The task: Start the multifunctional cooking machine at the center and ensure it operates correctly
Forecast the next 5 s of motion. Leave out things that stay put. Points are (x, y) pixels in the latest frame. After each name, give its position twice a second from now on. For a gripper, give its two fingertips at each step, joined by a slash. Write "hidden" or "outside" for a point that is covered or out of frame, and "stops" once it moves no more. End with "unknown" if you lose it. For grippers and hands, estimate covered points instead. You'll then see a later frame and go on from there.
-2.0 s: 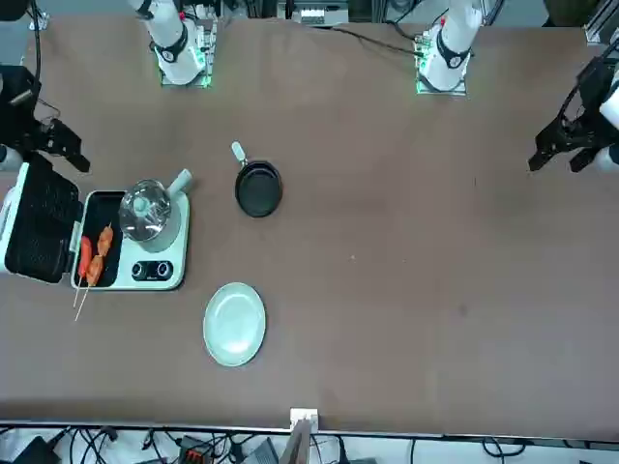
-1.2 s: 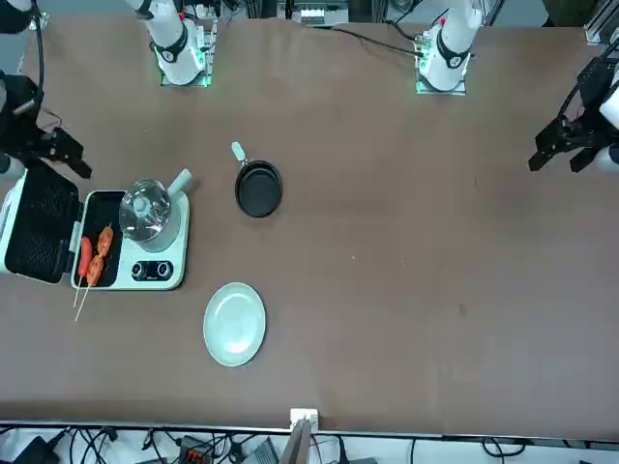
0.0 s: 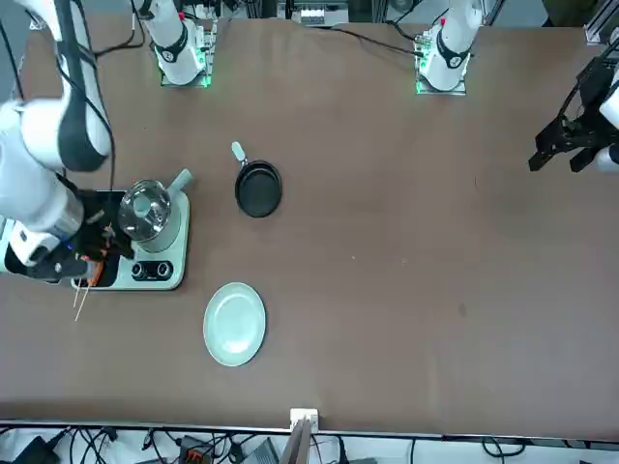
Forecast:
left gripper: (133, 257)/(103, 253) (152, 282)/(130, 268) (165, 293)/(147, 274) (170, 293)/(153, 271) (173, 289)/(157, 267) (173, 286)/(158, 264) (174, 284)/(159, 263) (174, 282)/(159, 262) (174, 281)/(160, 262) (173, 278)/(160, 264) (171, 276)/(161, 266)

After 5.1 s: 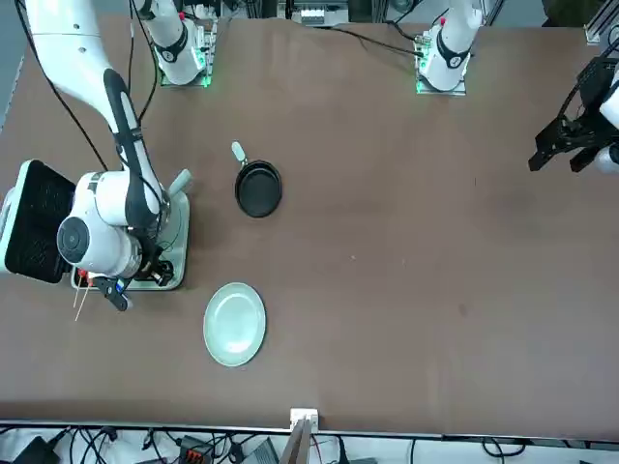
left gripper: (171, 276)/(161, 266) (172, 275)/(161, 266) (173, 274)/(160, 266) (173, 272)/(159, 267) (173, 270)/(159, 269) (173, 269)/(159, 270) (172, 267)/(159, 272) (172, 265)/(159, 273) (171, 264)/(160, 274) (171, 259)/(156, 277) (167, 255)/(149, 275)

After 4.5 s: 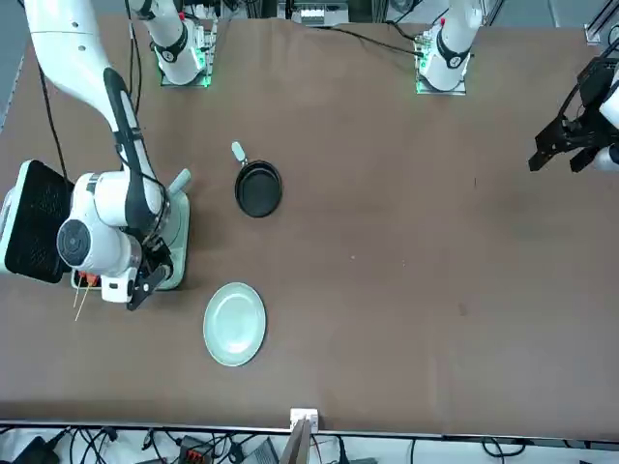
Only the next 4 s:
left gripper: (171, 259)/(156, 277) (167, 255)/(149, 275) (158, 255)/(138, 275) (145, 259)/(121, 278) (136, 251)/(107, 266) (132, 232)/(98, 241) (127, 209)/(90, 215) (122, 184)/(85, 188) (122, 172)/(84, 175)

